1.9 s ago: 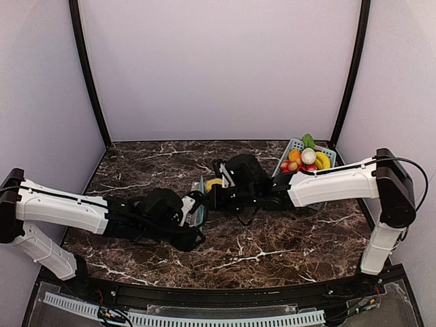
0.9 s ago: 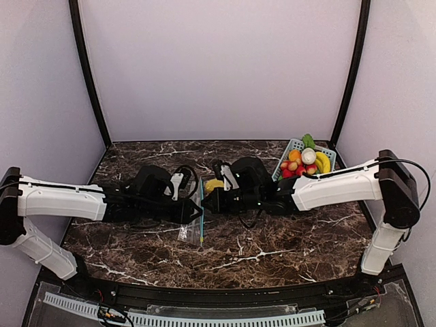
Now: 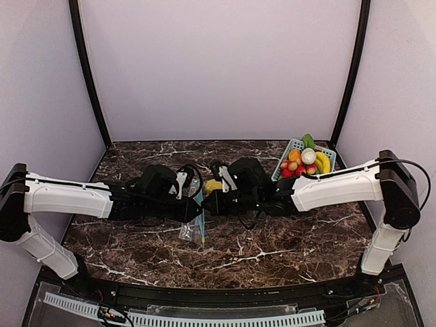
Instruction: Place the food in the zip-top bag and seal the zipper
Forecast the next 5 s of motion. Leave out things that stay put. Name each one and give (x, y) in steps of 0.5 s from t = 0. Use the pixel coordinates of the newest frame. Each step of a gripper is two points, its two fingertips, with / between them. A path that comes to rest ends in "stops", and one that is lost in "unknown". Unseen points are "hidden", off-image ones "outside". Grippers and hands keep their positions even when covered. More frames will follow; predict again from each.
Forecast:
clear zip-top bag with blue zipper: (195, 213) (194, 213) (194, 212) (193, 211) (193, 207) (192, 204) (194, 204) (194, 205) (189, 190) (180, 181) (175, 179)
left gripper: (202, 210)/(202, 213) (202, 209)/(201, 212) (202, 208)/(201, 211) (201, 208)/(201, 210) (200, 205)/(199, 207) (197, 200)/(196, 202) (184, 198)/(184, 200) (184, 200)/(183, 203) (184, 188)/(183, 191) (177, 180)/(176, 182) (173, 177)/(172, 180)
right gripper: (202, 202)/(202, 205) (201, 201)/(201, 204) (200, 200)/(201, 204) (198, 198)/(199, 202) (196, 199)/(197, 203) (198, 205)/(199, 209) (205, 205)/(206, 209) (199, 204)/(200, 208) (222, 177)/(224, 182) (270, 156)/(277, 160) (296, 152)/(310, 156)

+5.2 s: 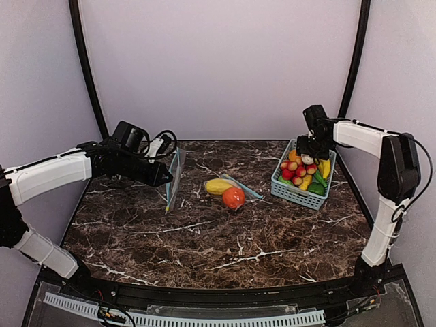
clear zip-top bag with blue zipper: (175, 179) (176, 180) (176, 180) (180, 182) (189, 191) (195, 196) (193, 203) (191, 210) (190, 214) (189, 216) (197, 227)
white radish with green leaves: (309, 153) (309, 153) (306, 142) (272, 144) (229, 162) (197, 171) (196, 178) (196, 186) (204, 192) (211, 202) (215, 204)
left gripper: (173, 177)/(172, 180) (174, 177)/(172, 180) (174, 178)/(173, 181) (179, 180)/(178, 182) (187, 184)/(186, 187) (193, 187)/(193, 189) (193, 191)/(193, 194) (194, 196)/(193, 198) (197, 197)/(196, 200) (201, 199)/(200, 202) (207, 211)/(206, 213)
right gripper: (298, 153)/(314, 157) (301, 156)/(316, 159) (302, 148)/(312, 147) (275, 153)/(281, 147) (232, 171)/(237, 166) (198, 181)/(204, 175) (198, 189)/(204, 184) (199, 198)/(204, 192) (204, 204)/(210, 198) (211, 213)/(218, 206) (217, 214)/(225, 206)

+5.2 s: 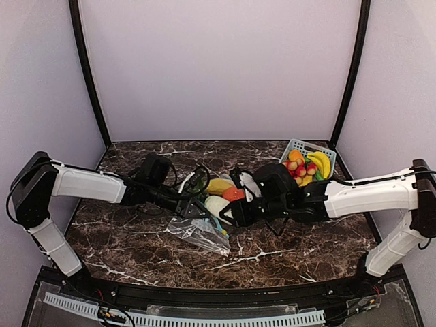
clear zip-top bag with blue zipper: (200, 230) (202, 228) (200, 212) (196, 211) (196, 207) (198, 197) (198, 196) (199, 193) (199, 186) (201, 192) (204, 199)
white radish with green leaves: (216, 204) (236, 193) (281, 159) (309, 167) (320, 178) hidden (323, 174) stops
left gripper: (209, 215)/(208, 217) (208, 213)/(207, 215) (198, 204)/(197, 207) (195, 205)/(193, 208) (195, 202)/(194, 204) (198, 194)/(198, 197) (198, 193)/(198, 195) (199, 191)/(199, 194) (201, 191)/(200, 194) (199, 195)/(198, 198) (198, 199)/(196, 201)
right gripper: (219, 215)/(227, 206) (239, 203)/(246, 196) (279, 169)/(286, 165) (300, 164)/(303, 153) (280, 168)/(282, 157) (225, 180)/(229, 175) (194, 195)/(197, 193) (198, 202)/(201, 202) (200, 203)/(202, 205) (205, 204)/(207, 206) (210, 205)/(212, 207)

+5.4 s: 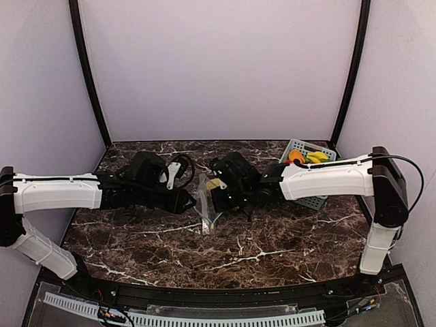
clear zip-top bag with blue zipper: (206, 204) (210, 208) (210, 207) (210, 207) (210, 209) (206, 219) (204, 216) (203, 208) (204, 212) (206, 216) (202, 222)
left gripper: (196, 202)/(195, 204) (207, 180)/(207, 184) (202, 185)/(201, 189) (204, 183)/(204, 187) (203, 184)/(203, 187) (202, 190)/(200, 193) (197, 191)/(195, 194) (191, 190)/(190, 193) (189, 197)/(188, 200) (187, 204)/(186, 207) (190, 196)/(188, 200)
right gripper: (214, 206)/(216, 208) (213, 212)/(216, 213) (213, 212)/(216, 213) (213, 212)/(216, 213) (214, 214)/(217, 214) (215, 219)/(218, 219) (216, 218)/(218, 218) (216, 215)/(218, 215) (214, 218)/(217, 219) (212, 222)/(215, 224) (211, 226)/(214, 227)

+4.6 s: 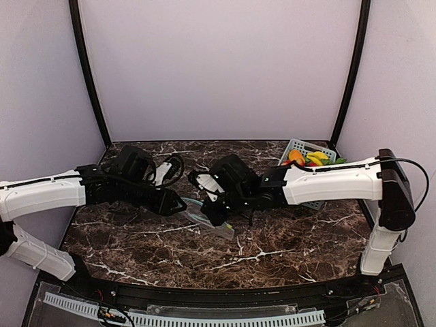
clear zip-top bag with blue zipper: (206, 217) (203, 222) (204, 222) (204, 221) (198, 217) (191, 212) (183, 199) (182, 195) (184, 195) stops
left gripper: (187, 206)/(185, 208) (190, 198)/(188, 201) (189, 204)/(187, 208) (186, 202)/(184, 205) (180, 199)/(178, 202) (174, 196)/(172, 199) (165, 186)/(164, 188) (164, 183)/(163, 186) (166, 184)/(164, 187) stops
right gripper: (211, 223)/(215, 225) (211, 226)/(214, 228) (212, 228)/(215, 229) (212, 229)/(215, 230) (211, 214)/(220, 221) (210, 198)/(224, 211) (270, 171)/(279, 171) (311, 166)/(321, 164) (316, 167)/(330, 174) (317, 165)/(330, 171) (315, 160)/(329, 166)

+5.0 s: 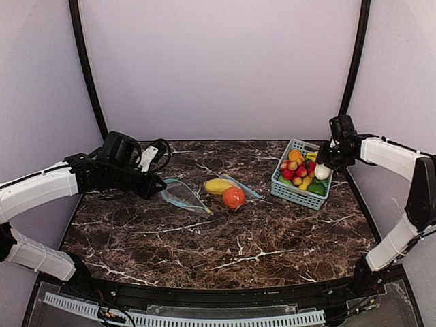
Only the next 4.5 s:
clear zip-top bag with blue zipper: (185, 196) (195, 212) (203, 226) (208, 233) (210, 235) (209, 235) stops
white radish with green leaves: (325, 168) (291, 149) (231, 165) (202, 178) (194, 185) (196, 196) (201, 209) (195, 212) (195, 217) (197, 222)
left gripper: (167, 185)/(166, 187) (178, 198)/(176, 201) (186, 209)/(185, 212) (189, 213)/(188, 216) stops
right gripper: (317, 162)/(331, 168) (280, 148)/(291, 145) (219, 173)/(237, 175) (191, 191)/(212, 193) (184, 199)/(206, 199) (186, 209)/(207, 207) (191, 218)/(210, 215) (186, 219)/(204, 217) (187, 223)/(205, 220) (188, 219)/(201, 217)

